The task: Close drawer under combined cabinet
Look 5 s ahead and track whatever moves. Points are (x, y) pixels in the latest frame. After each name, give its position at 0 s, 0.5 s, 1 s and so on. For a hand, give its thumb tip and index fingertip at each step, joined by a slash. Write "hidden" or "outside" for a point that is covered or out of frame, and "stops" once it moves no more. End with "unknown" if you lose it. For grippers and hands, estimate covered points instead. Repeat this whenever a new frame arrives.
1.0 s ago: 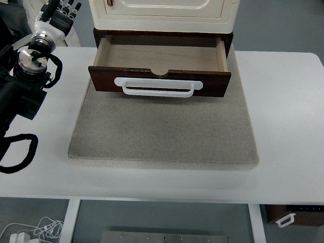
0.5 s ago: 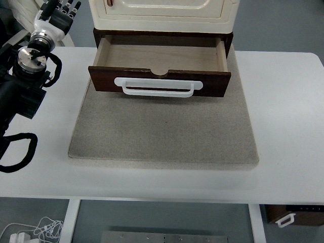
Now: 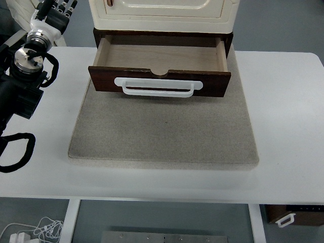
black and white robot hand: (50, 0)/(58, 0) (28, 0)/(40, 0) outside outside outside outside outside (214, 117)/(260, 57) (176, 178)/(219, 142) (154, 186)/(190, 159) (147, 162)/(179, 137)

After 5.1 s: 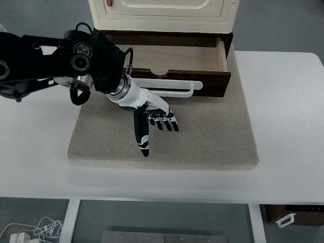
dark wooden drawer with white handle: (160, 68) (160, 65) (161, 58) (161, 54) (162, 51) (162, 50) stops
black and white robot hand: (146, 156)/(178, 131) (146, 140)/(174, 115) (154, 128)/(177, 103) (162, 116)/(183, 89) (176, 105)/(197, 76) (194, 96)/(217, 63) (212, 87)/(236, 51) outside outside outside outside

